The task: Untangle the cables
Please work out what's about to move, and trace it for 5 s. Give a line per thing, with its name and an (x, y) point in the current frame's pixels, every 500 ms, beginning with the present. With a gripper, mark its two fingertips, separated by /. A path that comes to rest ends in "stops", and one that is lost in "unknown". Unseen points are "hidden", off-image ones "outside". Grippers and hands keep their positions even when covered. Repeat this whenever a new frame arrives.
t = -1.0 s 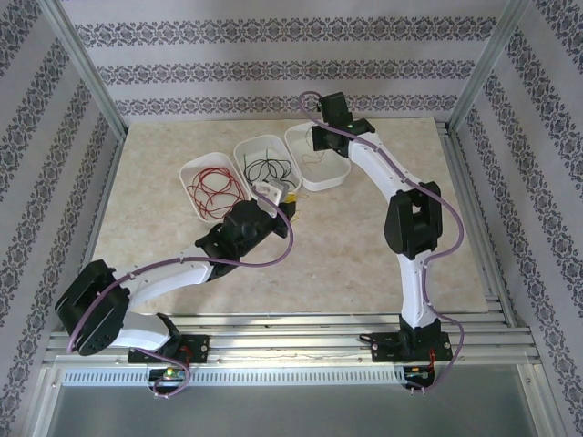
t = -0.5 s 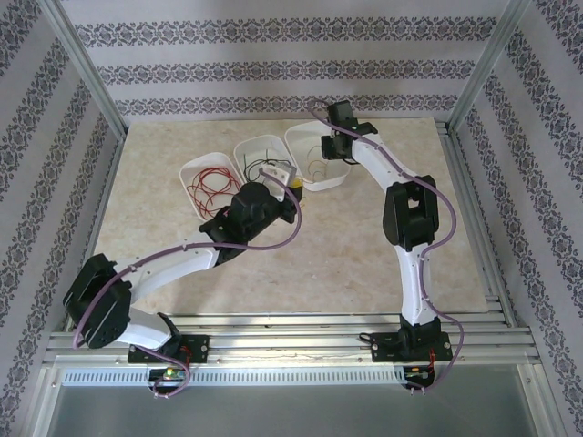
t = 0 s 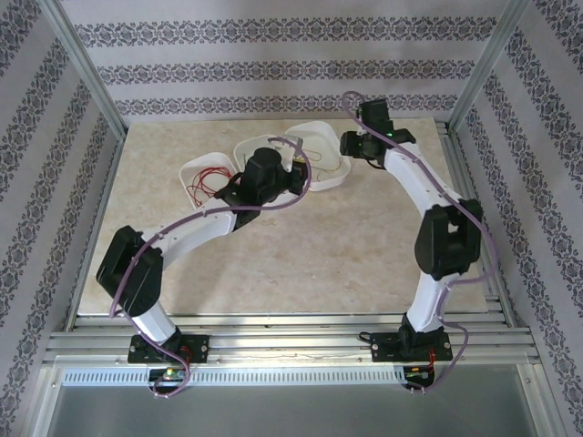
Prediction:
thin yellow cable: (309, 157) (321, 144) (320, 143) (318, 145) stops
robot's left gripper: (305, 164)/(306, 164) (319, 148)/(319, 148) (320, 138)/(321, 138) (309, 140)/(318, 140) (299, 133)/(319, 133) (247, 144)/(278, 146) (172, 196)/(207, 192) (153, 217)/(186, 210) (163, 215)/(195, 212) (173, 200)/(204, 201) (168, 205)/(199, 204)
robot's right gripper: (347, 146)/(362, 147) (362, 162)/(384, 166) (381, 186)/(410, 195) (392, 189)/(427, 200) (398, 196)/(433, 209) (405, 202)/(439, 217) (396, 216)/(430, 226) (402, 209)/(435, 218) (401, 207)/(433, 216) (391, 206)/(423, 212) (378, 197)/(408, 198)

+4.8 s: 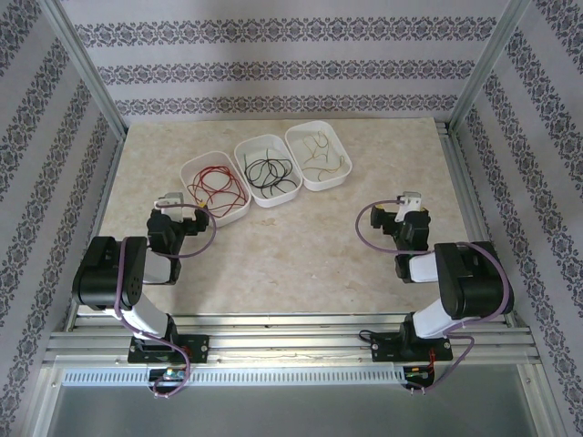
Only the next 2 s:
robot's left gripper: (169, 205)/(200, 204) (175, 201)/(205, 202) (182, 202)/(211, 206) stops
robot's right gripper: (380, 205)/(411, 207) (376, 196)/(406, 196) (376, 196)/(406, 196) (371, 197)/(401, 195) (371, 198)/(400, 195)

